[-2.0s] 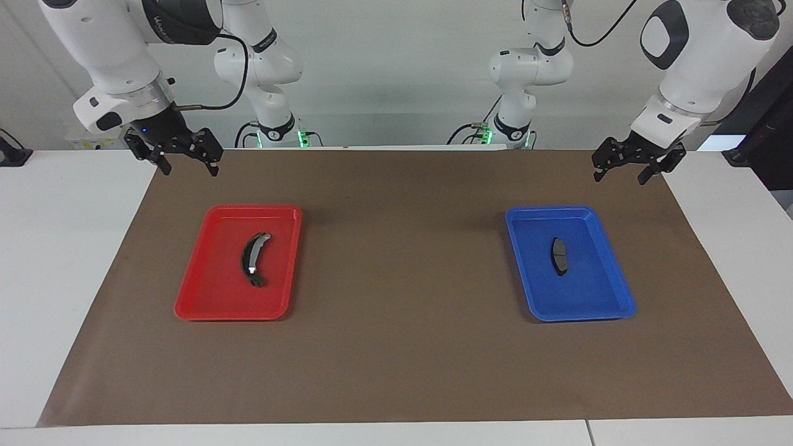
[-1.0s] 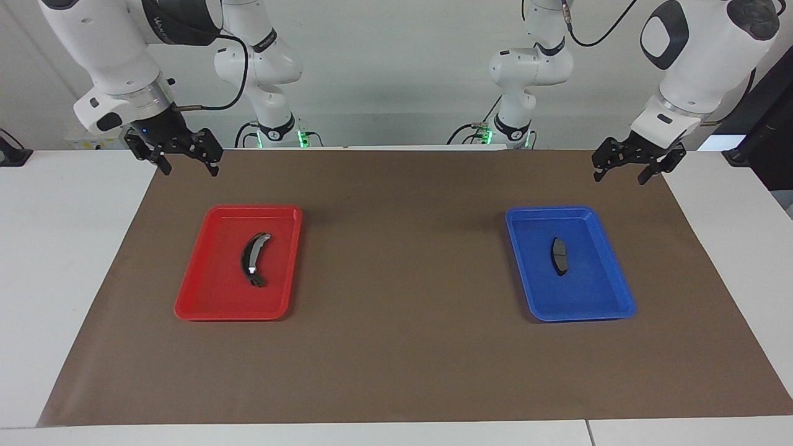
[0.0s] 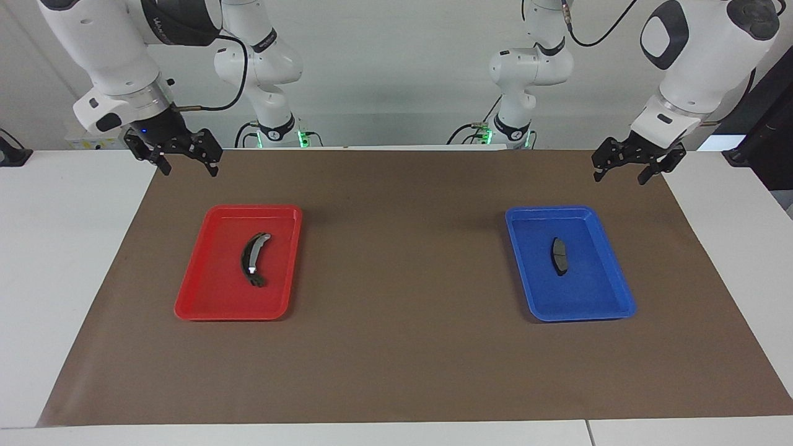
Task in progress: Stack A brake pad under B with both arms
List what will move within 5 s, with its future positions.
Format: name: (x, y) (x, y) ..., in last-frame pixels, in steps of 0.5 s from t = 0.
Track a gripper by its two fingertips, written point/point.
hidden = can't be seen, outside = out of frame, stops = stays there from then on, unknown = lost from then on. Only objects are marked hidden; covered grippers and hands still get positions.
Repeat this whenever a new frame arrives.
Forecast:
small dark brake pad: (559, 256) (559, 256) (559, 256) (559, 256) (559, 256) (559, 256) (559, 256) (559, 256) (558, 254) (472, 246) (432, 247)
robot's left gripper: (599, 179)/(641, 181) (599, 179)/(641, 181) (599, 179)/(641, 181) (602, 179)/(643, 181) (576, 211)/(614, 214) (556, 238)/(587, 240) (551, 250)/(577, 252) (550, 258)/(572, 260) (555, 253)/(570, 255) (469, 247)/(483, 248) (411, 247)/(424, 248)
robot's right gripper: (169, 171)/(213, 173) (169, 171)/(213, 173) (168, 171)/(212, 173) (167, 171)/(211, 172) (163, 170)/(206, 172) (163, 170)/(206, 172) (163, 169)/(206, 172) (163, 169)/(206, 171) (163, 168)/(206, 170) (169, 182)/(211, 183) (197, 236)/(235, 237)

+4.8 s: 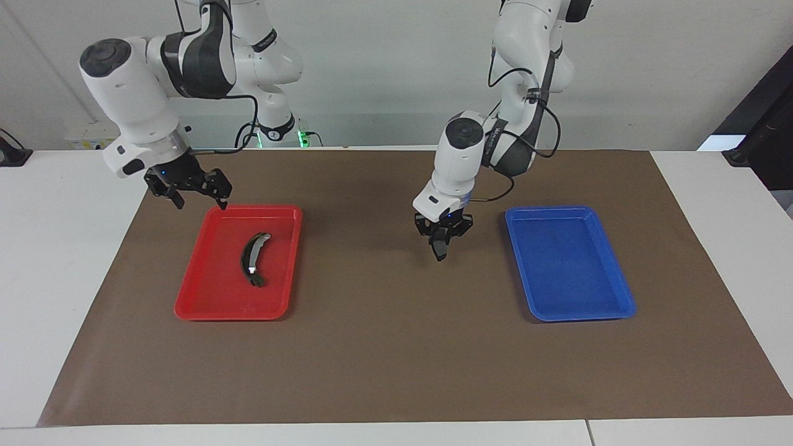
small dark brake pad: (439, 243) (424, 251) (414, 258) stops
curved grey brake shoe: (254, 259) (254, 259) (254, 259) (254, 259) (254, 258) (264, 255) (316, 256) (377, 256) (401, 254) (408, 253) (411, 253)
robot's left gripper: (431, 243)/(445, 243) (404, 256)/(418, 256) (406, 252)/(436, 251) (501, 237)/(539, 238) (576, 216)/(617, 222) (594, 183)/(635, 188) (594, 176)/(635, 181) stops
robot's right gripper: (183, 207)/(223, 209) (216, 251)/(252, 251) (235, 260)/(269, 259) (234, 259)/(265, 259) (244, 260)/(259, 259) (243, 254)/(259, 253) (308, 252)/(325, 252) (370, 257)/(386, 258) (388, 255)/(403, 255) (393, 255)/(408, 255) (398, 252)/(413, 252)

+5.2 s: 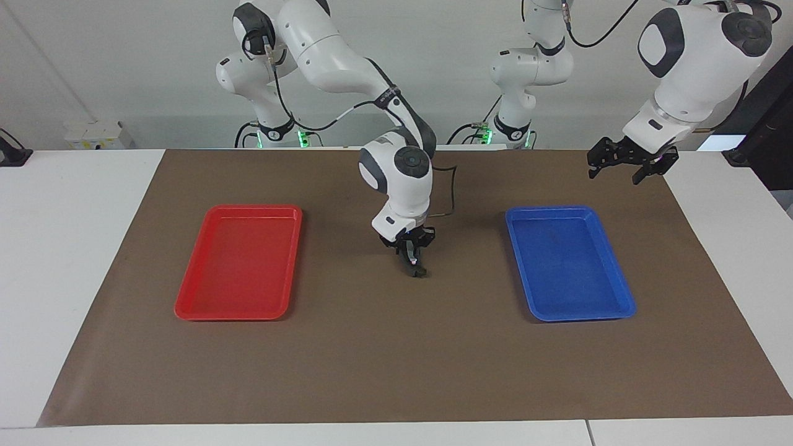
robot's right gripper: (398, 252)/(413, 253) (396, 252)/(415, 253) (385, 248)/(418, 250) (289, 236)/(329, 243) (197, 198)/(241, 206) (180, 164)/(224, 170) (180, 158)/(225, 161) (159, 153)/(205, 157) stops

